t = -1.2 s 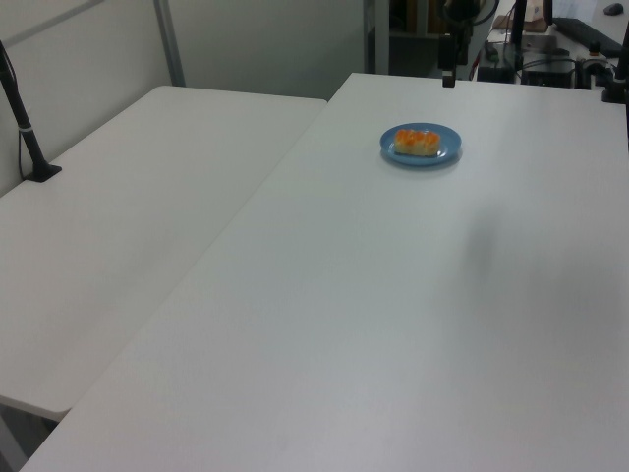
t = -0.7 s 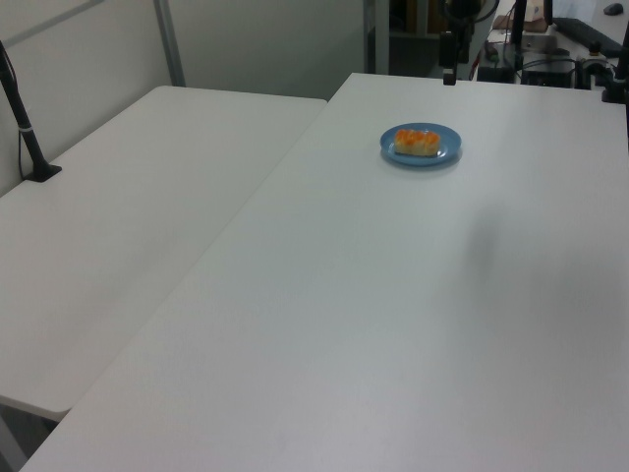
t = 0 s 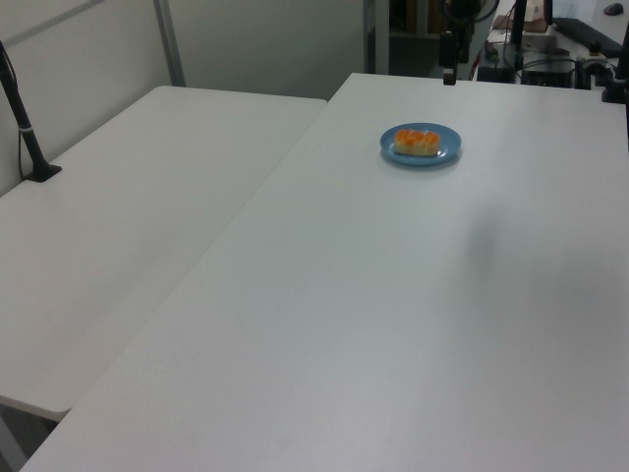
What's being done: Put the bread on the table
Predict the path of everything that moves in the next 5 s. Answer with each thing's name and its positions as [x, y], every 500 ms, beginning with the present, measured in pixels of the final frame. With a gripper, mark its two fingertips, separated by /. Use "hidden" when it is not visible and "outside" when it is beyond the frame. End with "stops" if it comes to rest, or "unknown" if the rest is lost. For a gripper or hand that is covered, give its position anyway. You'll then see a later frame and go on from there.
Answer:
orange-topped bread loaf: [417, 143] [417, 143] [417, 143] [417, 143] [417, 143] [417, 143] [417, 143] [417, 143] [417, 137] [445, 123] [489, 132]
gripper: [462, 65]/[450, 86] [462, 65]/[450, 86] [462, 65]/[451, 86] [463, 65]/[453, 86] [462, 70]/[451, 89] [447, 100]/[436, 120] [435, 122]/[424, 142] [426, 133]/[415, 152] [415, 142]/[412, 148] [440, 113]/[438, 119] [491, 131]/[489, 137]

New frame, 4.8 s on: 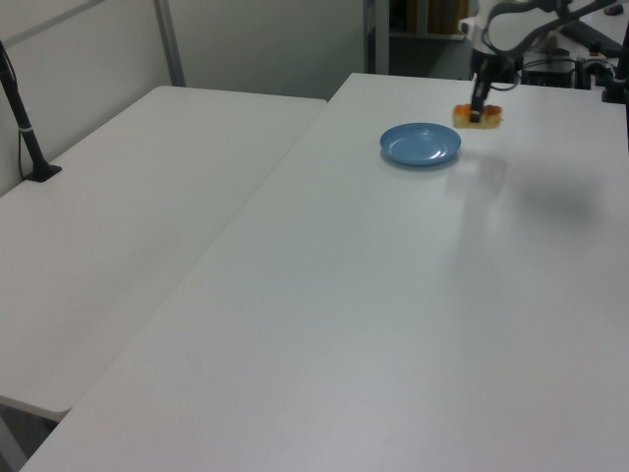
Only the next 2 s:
orange-topped bread loaf: [478, 117] [496, 141] [500, 151] stops
gripper: [477, 116]/[474, 122] [498, 143]/[496, 151] [503, 133]/[497, 153] [472, 107]/[465, 127] [450, 95]/[438, 117]

